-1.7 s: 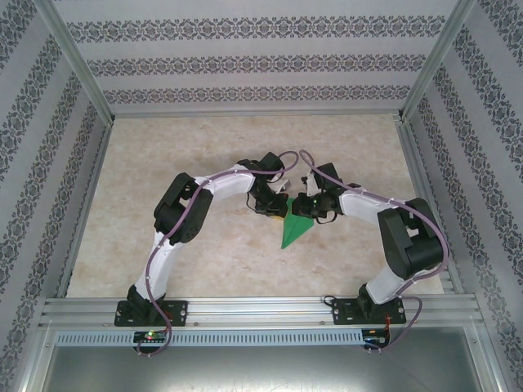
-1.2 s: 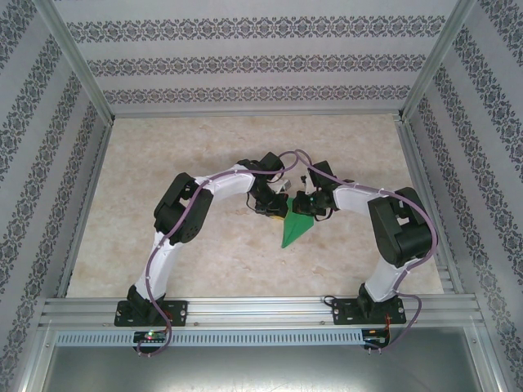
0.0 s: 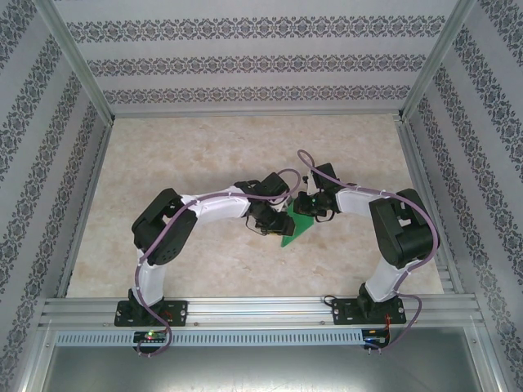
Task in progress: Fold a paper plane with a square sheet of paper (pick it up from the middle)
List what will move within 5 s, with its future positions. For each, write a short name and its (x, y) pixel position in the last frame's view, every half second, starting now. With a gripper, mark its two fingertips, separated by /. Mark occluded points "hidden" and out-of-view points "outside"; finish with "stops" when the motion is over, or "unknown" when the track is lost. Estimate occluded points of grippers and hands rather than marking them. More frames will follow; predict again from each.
robot's right gripper: (295, 210)/(297, 210) (295, 210)/(296, 210) (295, 209)/(296, 210) (295, 209)/(296, 210) (295, 209)/(296, 210) (295, 210)/(298, 211) (293, 221)/(293, 222) stops

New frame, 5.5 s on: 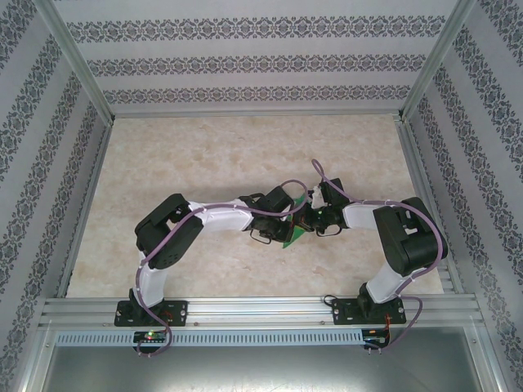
robot's left gripper: (289, 239)/(289, 239) (289, 243)/(289, 244) (287, 248)/(287, 248) (289, 250)/(290, 250) (292, 238)/(293, 238) (289, 240)/(289, 240) (289, 240)/(289, 240) (289, 240)/(290, 240) (290, 239)/(291, 239) (290, 239)/(290, 239) (289, 244)/(290, 244)
robot's right gripper: (292, 223)/(293, 223) (293, 224)/(294, 224) (294, 224)/(294, 224) (294, 224)/(295, 224) (295, 223)/(295, 223) (296, 222)/(296, 223) (293, 217)/(294, 217) (297, 213)/(298, 214) (302, 206)/(303, 207) (308, 196)/(309, 197) (315, 184)/(316, 185)

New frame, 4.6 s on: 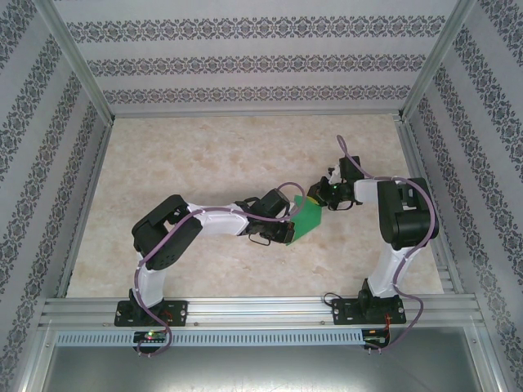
green folded paper: (305, 217) (304, 222) (304, 225) (303, 225) (303, 224) (302, 224) (302, 224) (302, 224) (303, 224) (305, 210) (306, 193)
robot's left gripper: (290, 239)/(290, 239) (289, 245)/(290, 246) (290, 244)/(293, 245) (283, 233)/(294, 236) (288, 226)/(298, 229) (291, 227)/(298, 229) (290, 222)/(298, 224) (293, 227)/(297, 228) (296, 229)/(296, 229) (300, 218)/(300, 218) (300, 196)/(301, 196)
robot's right gripper: (308, 196)/(309, 196) (316, 182)/(317, 183) (313, 195)/(318, 199) (305, 210)/(312, 216) (306, 214)/(313, 220) (307, 215)/(314, 221) (308, 216)/(315, 222) (308, 216)/(315, 222) (309, 214)/(316, 220) (312, 207)/(319, 216) (313, 197)/(319, 208)

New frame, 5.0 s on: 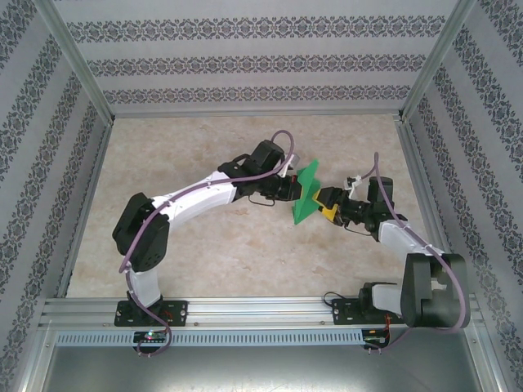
green folded paper: (306, 193) (312, 184) (314, 178) (312, 170) (310, 164) (309, 161) (311, 162) (300, 164) (291, 179) (284, 198) (276, 217)
robot's left gripper: (300, 195)/(301, 195) (306, 186)/(307, 186) (303, 185)/(306, 185) (296, 183)/(309, 181) (297, 187)/(308, 183) (302, 182)/(308, 179) (301, 178)/(304, 177) (293, 183)/(293, 183) (241, 179)/(241, 179) (254, 217)/(254, 217) (268, 239)/(270, 244)
robot's right gripper: (313, 197)/(319, 208) (316, 185)/(318, 194) (317, 187)/(317, 188) (316, 179)/(316, 179) (312, 173)/(312, 173) (312, 173)/(312, 173) (311, 174)/(311, 174) (311, 177)/(314, 186) (315, 183)/(322, 192) (317, 178)/(325, 187) (315, 179)/(323, 188)

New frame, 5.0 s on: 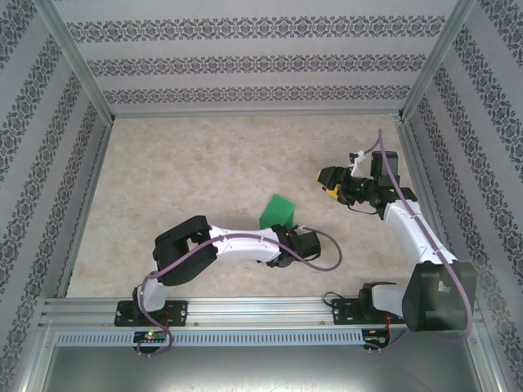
green folded paper: (276, 217) (279, 220) (278, 223) (277, 226) (278, 227) (280, 227) (281, 227) (283, 226) (284, 225) stops
robot's left gripper: (268, 239)/(270, 243) (272, 244)/(278, 256) (256, 235)/(266, 244) (234, 227)/(246, 228) (240, 231)/(251, 232) (250, 231)/(261, 231) (261, 231)/(270, 229) (266, 229)/(274, 227) (275, 225)/(281, 224) (276, 231)/(282, 230) (274, 232)/(278, 232)
robot's right gripper: (315, 178)/(323, 187) (303, 194)/(309, 200) (283, 213)/(287, 216) (274, 232)/(276, 233) (280, 240)/(282, 240) (284, 241)/(286, 241) (285, 241)/(286, 241) (286, 240)/(287, 240) stops

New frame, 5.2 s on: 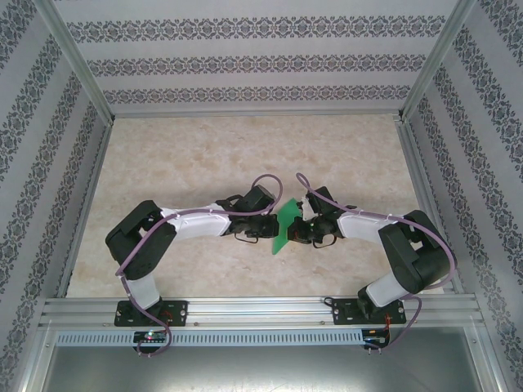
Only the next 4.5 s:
green folded paper: (287, 223) (287, 223) (290, 223) (294, 224) (296, 226) (298, 227) (299, 225) (298, 221) stops
robot's left gripper: (274, 232)/(276, 232) (275, 231)/(276, 232) (280, 234)/(280, 234) (288, 237)/(288, 237) (290, 238)/(290, 238) (292, 236)/(293, 237) (297, 235)/(297, 235) (295, 231)/(295, 231) stops
robot's right gripper: (288, 237)/(289, 238) (289, 236)/(289, 237) (291, 236)/(291, 236) (295, 235)/(295, 235) (297, 231)/(298, 232) stops

